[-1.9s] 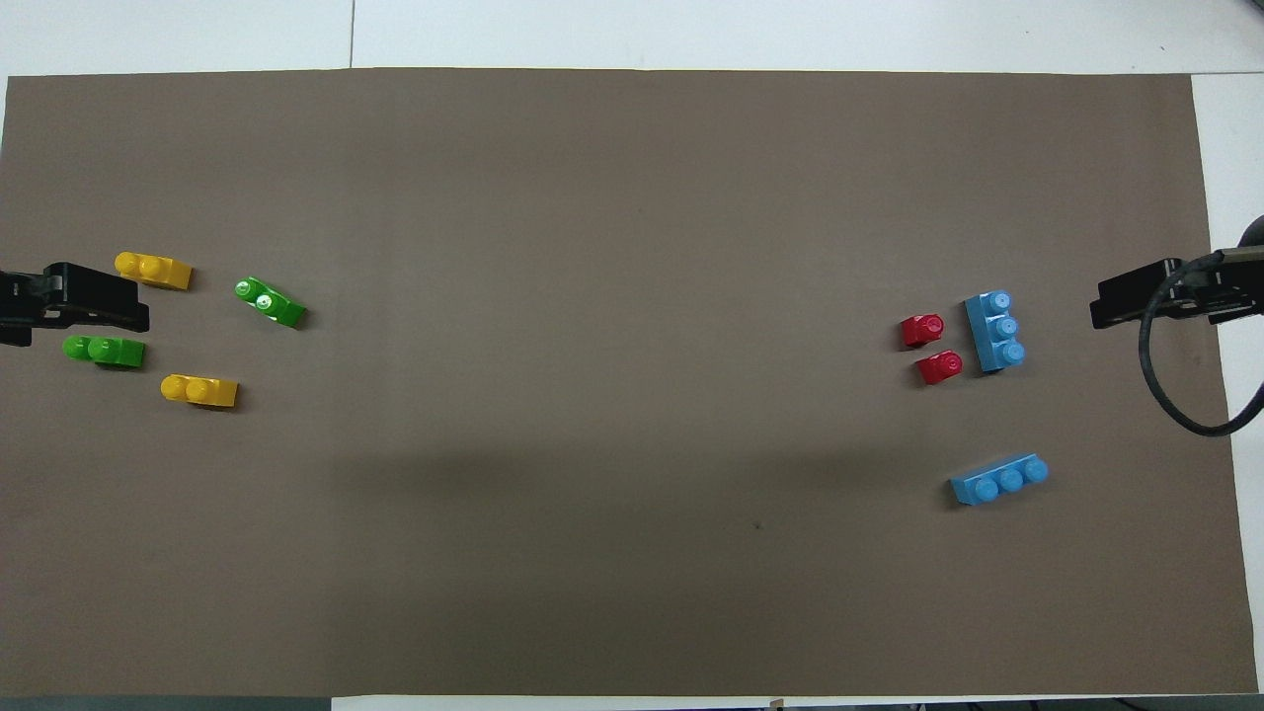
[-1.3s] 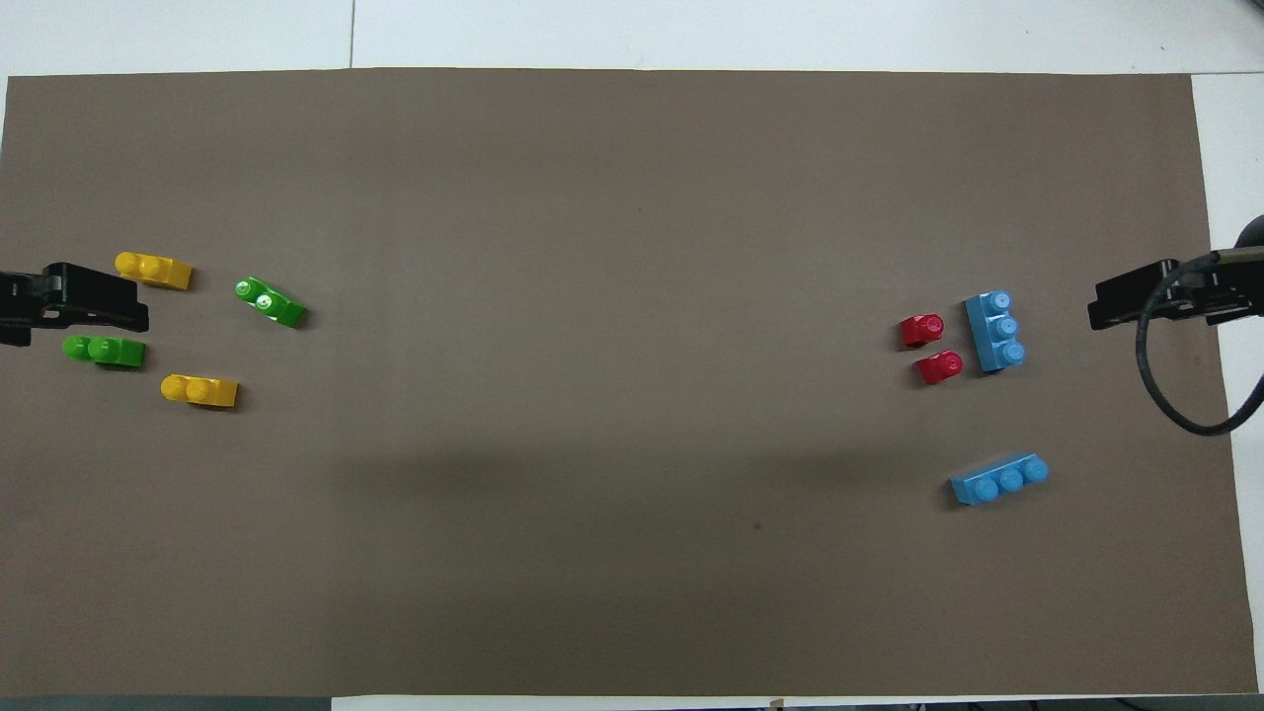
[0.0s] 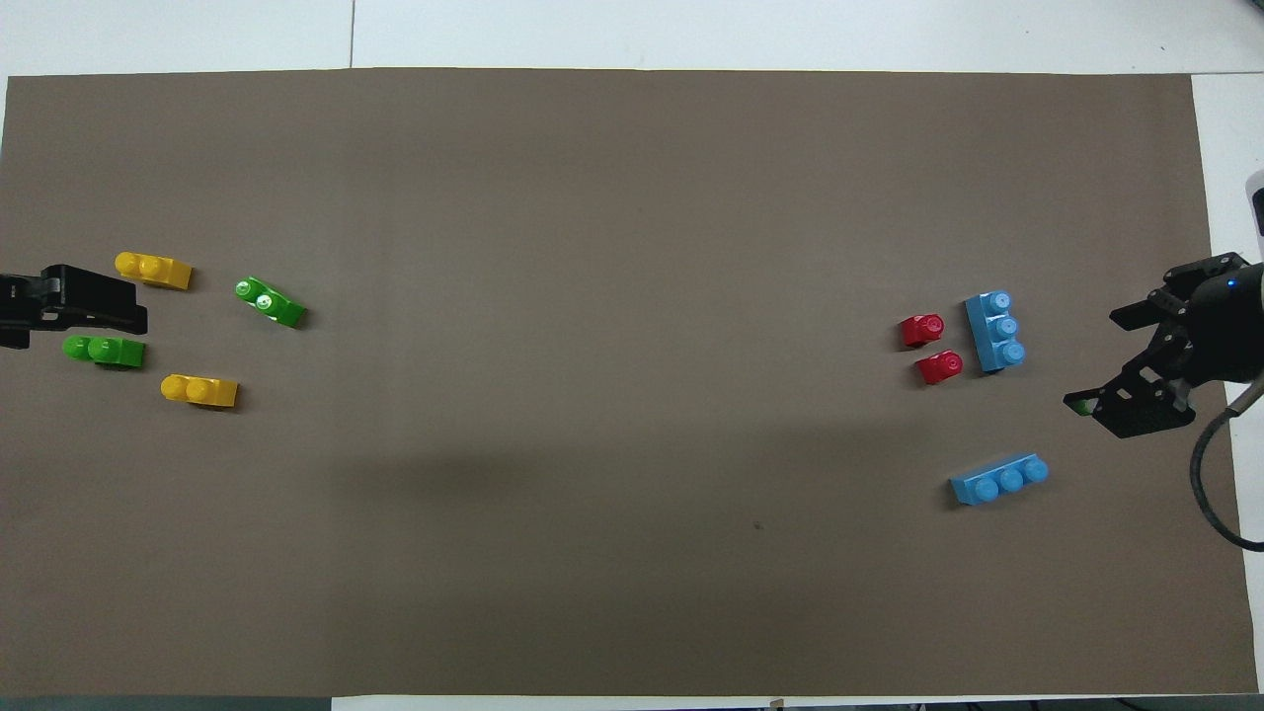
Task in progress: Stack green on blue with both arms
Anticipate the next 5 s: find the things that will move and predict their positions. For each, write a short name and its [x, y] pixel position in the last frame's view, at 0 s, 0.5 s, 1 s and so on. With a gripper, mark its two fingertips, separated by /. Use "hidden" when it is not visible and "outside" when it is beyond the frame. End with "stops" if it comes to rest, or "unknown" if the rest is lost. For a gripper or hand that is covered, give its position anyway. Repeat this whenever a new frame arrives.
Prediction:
long blue toy brick: [999, 480] [999, 480] [999, 480] [999, 480] [999, 480] [999, 480] [999, 480] [999, 478] [985, 460] [980, 454] [974, 447]
robot's left gripper: [132, 319]/[21, 334] [131, 324]/[20, 340] [142, 315]/[40, 353] [154, 309]/[72, 368] [175, 303]/[107, 369] [192, 293]/[135, 360] [219, 278]/[173, 346] [230, 278]/[187, 343] [233, 260]/[197, 325] [251, 252]/[216, 314] [261, 263]/[226, 322]
robot's right gripper: [1119, 322]/[1076, 401] [1109, 346]/[1100, 432] [1093, 377]/[1104, 460] [1083, 408]/[1098, 488] [1051, 420]/[1067, 495] [1036, 416]/[1049, 489] [1015, 415]/[1027, 486] [1002, 419]/[1013, 487] [992, 435]/[996, 466] [983, 437]/[987, 463] [1001, 427]/[1006, 457]

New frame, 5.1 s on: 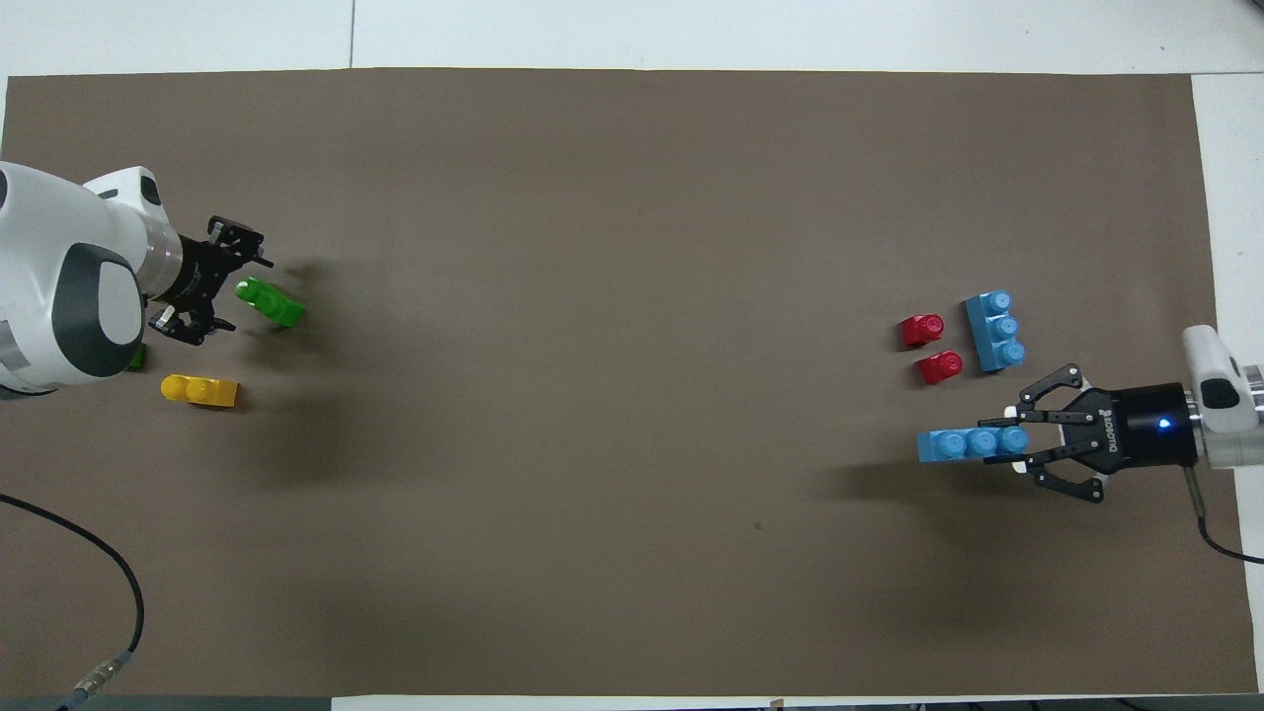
green toy brick: [271, 302] [271, 302] [270, 300] [260, 296] [288, 297] [373, 309] [474, 333] [564, 352] [607, 350] [625, 346] [637, 346]
long blue toy brick: [972, 444] [872, 394] [779, 359] [708, 335] [676, 325] [668, 330] [655, 340] [646, 348] stops
robot's left gripper: [260, 262]/[226, 321] [259, 268]/[237, 309] [256, 277]/[245, 299] [252, 269]/[240, 292] [258, 271]/[246, 297] [358, 280]/[348, 309] [471, 311]/[465, 342] [539, 328]/[534, 359] [589, 331]/[585, 360] [600, 328]/[598, 356] [611, 328]/[609, 355]
robot's right gripper: [982, 426]/[987, 456] [877, 376]/[879, 406] [791, 345]/[788, 374] [721, 324]/[715, 352] [690, 308]/[683, 335] [678, 322]/[673, 348] [668, 329]/[664, 355] stops

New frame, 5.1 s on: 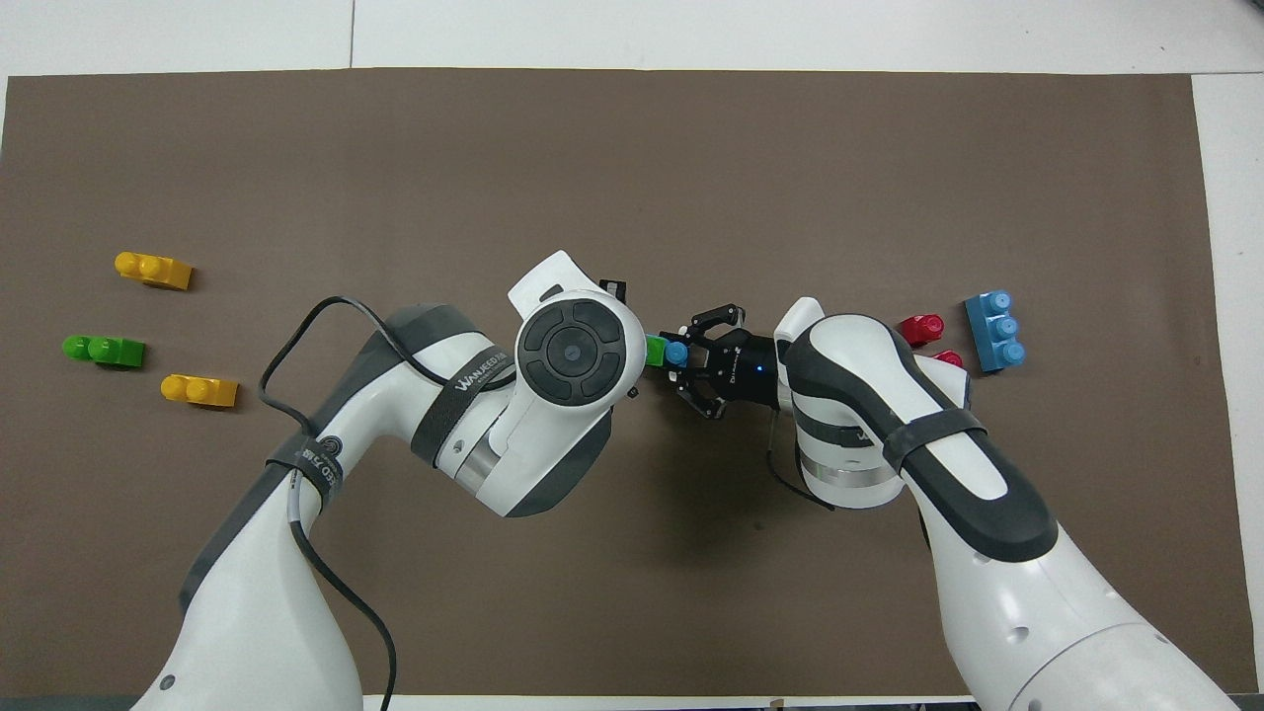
robot's left gripper: [613, 329]/[610, 356] [620, 332]/[617, 358] [613, 325]/[610, 351] [613, 325]/[610, 351] [597, 295]/[588, 367] [548, 276]/[543, 354] [488, 267]/[477, 346] [417, 260]/[398, 340] [362, 262]/[332, 343] [281, 270]/[232, 349] [230, 294]/[150, 352]
robot's right gripper: [662, 337]/[656, 362] [662, 337]/[657, 362] [662, 337]/[656, 362] [661, 337]/[656, 363] [661, 335]/[655, 363] [674, 318]/[659, 383] [668, 306]/[649, 374] [660, 291]/[638, 364] [668, 254]/[650, 335] [765, 229]/[752, 309] [919, 221]/[897, 298]

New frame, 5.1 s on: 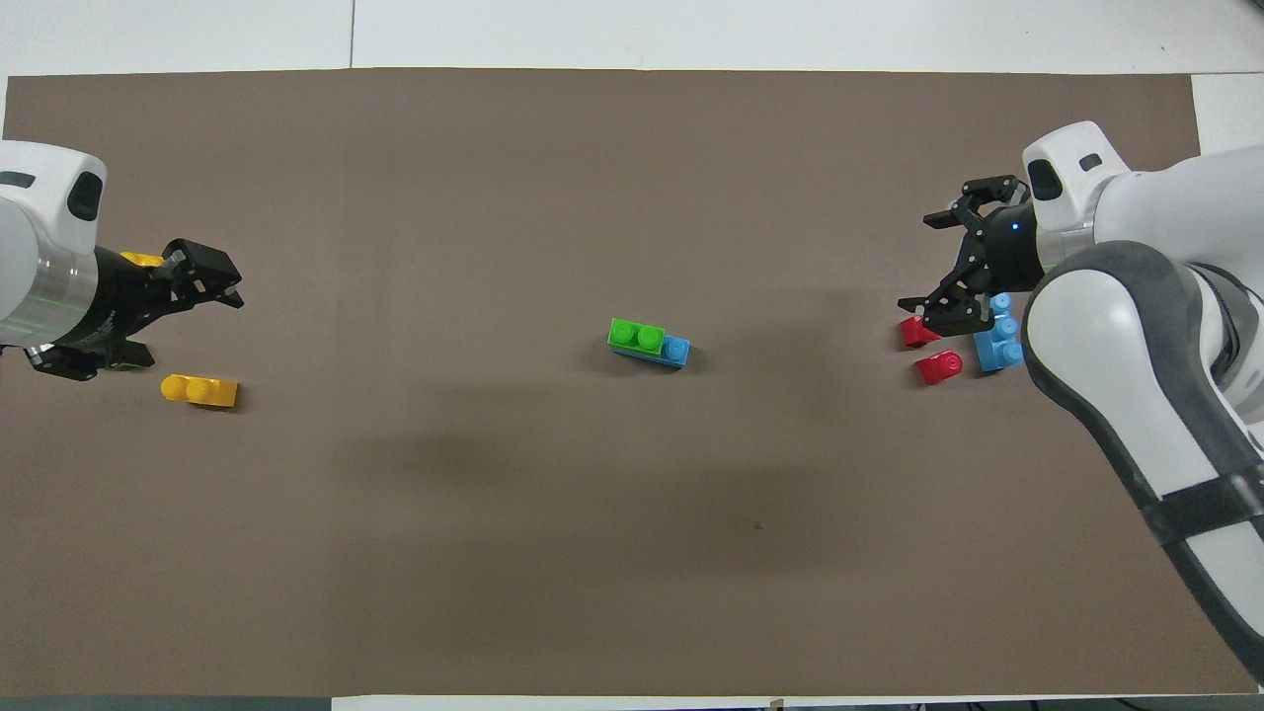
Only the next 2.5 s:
robot's left gripper: [228, 297]/[144, 351] [212, 308]/[115, 336] [176, 322]/[72, 338] [164, 330]/[57, 340] [160, 333]/[53, 344] [148, 318]/[39, 329]
robot's right gripper: [931, 224]/[906, 301] [1020, 292]/[963, 349] [1074, 372]/[995, 403] [1146, 366]/[1056, 390] [1175, 305]/[1077, 321] [1174, 289]/[1073, 299]

